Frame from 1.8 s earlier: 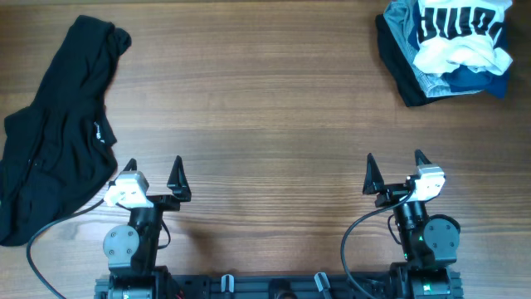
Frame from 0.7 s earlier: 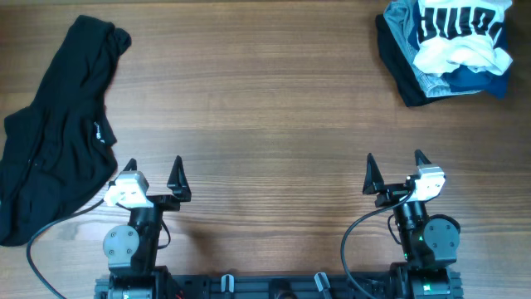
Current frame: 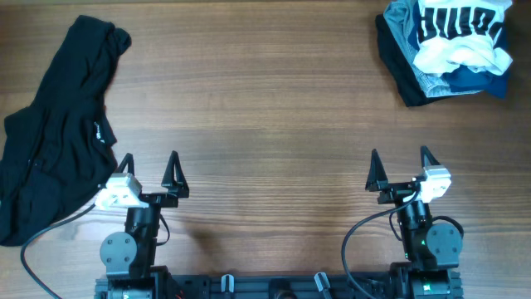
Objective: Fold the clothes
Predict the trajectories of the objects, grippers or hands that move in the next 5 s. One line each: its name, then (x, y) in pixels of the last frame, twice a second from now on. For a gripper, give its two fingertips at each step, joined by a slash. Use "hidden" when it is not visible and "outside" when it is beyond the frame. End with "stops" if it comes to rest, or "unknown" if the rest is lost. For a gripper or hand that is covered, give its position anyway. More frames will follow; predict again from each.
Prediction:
black polo shirt: (60, 137) (60, 137) (60, 137) (72, 135) (131, 126) (185, 120) (232, 119) (232, 119) (267, 117) (275, 116) (258, 122)
robot's left gripper: (130, 154)/(172, 152) (105, 148)/(150, 134) (117, 124)/(156, 108) (88, 142)/(119, 125) (135, 133)/(135, 133) (291, 103)/(314, 108) (148, 96)/(185, 81) (125, 106)/(162, 89) (136, 113)/(170, 97) (167, 76)/(195, 71) (144, 86)/(144, 86)
robot's right gripper: (376, 151)/(421, 147) (371, 117)/(417, 109) (341, 81)/(376, 81) (339, 83)/(373, 85) (343, 79)/(370, 80) (382, 62)/(404, 71) (320, 83)/(344, 84) (282, 146)/(303, 142) (349, 114)/(371, 119) (344, 79)/(370, 82) (343, 96)/(359, 98)

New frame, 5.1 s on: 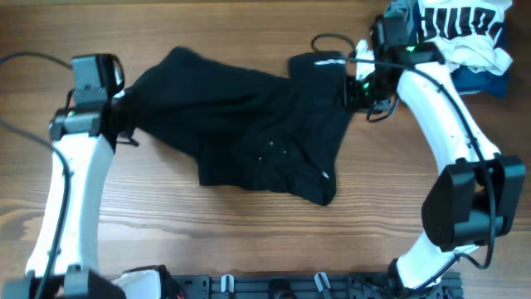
black polo shirt: (253, 124) (239, 133) (245, 131) (257, 127) (258, 127) (258, 127) (259, 124) (264, 120) (269, 116) (274, 113) (278, 112)
robot's left gripper: (130, 108)/(130, 108) (121, 142)/(121, 142) (131, 146)/(131, 146) (141, 133)/(141, 133) (150, 128)/(150, 128) (151, 130)/(151, 130) (151, 132)/(151, 132) (133, 136)/(133, 136) (147, 139)/(168, 127) (179, 133)/(179, 133) (148, 79)/(148, 79)
robot's right gripper: (335, 107)/(351, 109) (299, 147)/(314, 145) (346, 122)/(359, 124) (303, 102)/(323, 98) (227, 167)/(248, 140) (229, 180)/(241, 150) (245, 155)/(245, 155) (331, 107)/(331, 107) (353, 104)/(353, 104) (352, 102)/(353, 102) (362, 97)/(362, 97)

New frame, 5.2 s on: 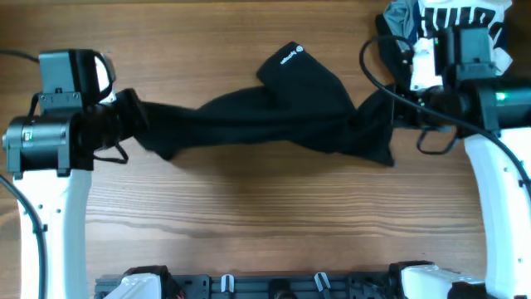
black polo shirt: (277, 114) (279, 133) (281, 135) (286, 135) (286, 135) (286, 135) (286, 135) (285, 134) (282, 132) (280, 127) (275, 120)
robot's left gripper: (136, 110)/(137, 110) (164, 154)/(164, 154) (154, 149)/(192, 139) (184, 203)/(207, 189) (183, 189)/(201, 175) (185, 171)/(196, 164) (185, 171)/(196, 164) (180, 130)/(180, 130) (127, 124)/(127, 124) (128, 124)/(128, 124) (121, 111)/(121, 111)
robot's right gripper: (390, 108)/(390, 108) (363, 114)/(363, 114) (359, 110)/(365, 110) (358, 108)/(366, 108) (357, 105)/(366, 105) (357, 104)/(366, 104) (357, 103)/(366, 104) (358, 104)/(365, 104) (344, 112)/(363, 112) (322, 116)/(328, 116) (379, 54)/(379, 54)

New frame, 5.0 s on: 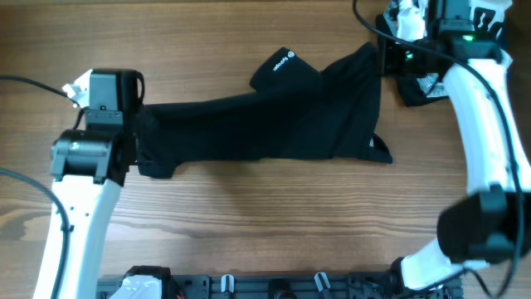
black polo shirt: (280, 118) (199, 143) (180, 150) (182, 150) (182, 150) (183, 149) (194, 144) (210, 136) (214, 127) (243, 83) (272, 168)
robot's left gripper: (124, 116)/(124, 116) (50, 92)/(50, 92) (88, 75)/(88, 75) (94, 77)/(94, 76) (95, 79)/(95, 79) (95, 81)/(95, 81) (115, 77)/(115, 76) (167, 74)/(167, 74) (166, 65)/(166, 65) (38, 54)/(39, 54) outside
robot's right gripper: (374, 58)/(374, 58) (463, 45)/(463, 45) (241, 111)/(258, 98) (194, 134)/(208, 108) (190, 153)/(202, 144) (223, 122)/(224, 122) (312, 86)/(313, 86) (296, 97)/(322, 98) (310, 93)/(311, 93) (459, 23)/(460, 23) outside

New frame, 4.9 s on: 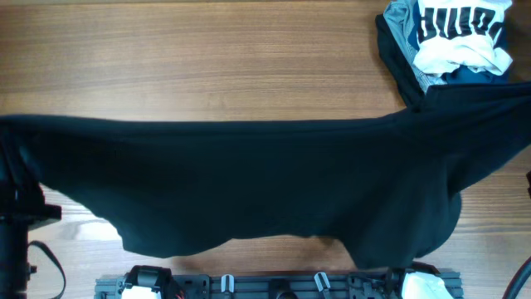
black polo shirt: (275, 176) (253, 116) (250, 114) (253, 128) (257, 141) stops
robot's left gripper: (0, 118)/(0, 118) (85, 57)/(85, 57) (112, 22)/(112, 22) (118, 66)/(118, 66) (132, 118)/(132, 118) (113, 117)/(154, 102) (106, 189)/(144, 153) (150, 201)/(167, 176) (146, 190)/(146, 190) (144, 187)/(144, 187) (144, 186)/(144, 186)
robot's right gripper: outside (399, 3)/(400, 3) outside (347, 54)/(347, 54) (354, 96)/(354, 96) (354, 81)/(380, 81) (353, 125)/(377, 126) (337, 153)/(360, 155) (337, 171)/(357, 174) (308, 223)/(321, 222) (303, 224)/(329, 223)

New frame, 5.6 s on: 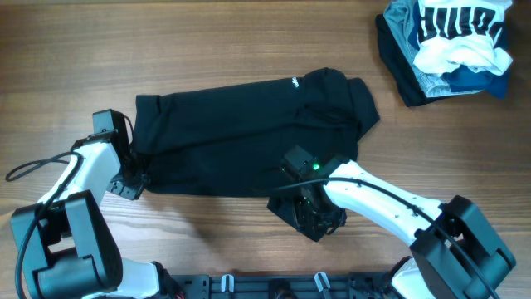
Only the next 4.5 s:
black polo shirt: (257, 140) (257, 140) (258, 137) (259, 132) (254, 127) (254, 127) (254, 127) (253, 129) (251, 135) (236, 135)
robot's left gripper: (143, 185)/(143, 185) (143, 185)/(143, 185) (143, 193)/(143, 193) (134, 170)/(134, 169) (135, 142)/(135, 142) (126, 162)/(158, 141) (127, 152)/(162, 142) (145, 143)/(164, 136) (146, 164)/(147, 164) (147, 144)/(148, 144)
robot's right gripper: (302, 229)/(325, 226) (310, 231)/(320, 229) (338, 194)/(339, 194) (338, 136)/(338, 136) (325, 100)/(328, 100) (308, 98)/(346, 93) (311, 108)/(350, 101) (312, 112)/(351, 105) (309, 109)/(347, 104) (309, 109)/(347, 104)

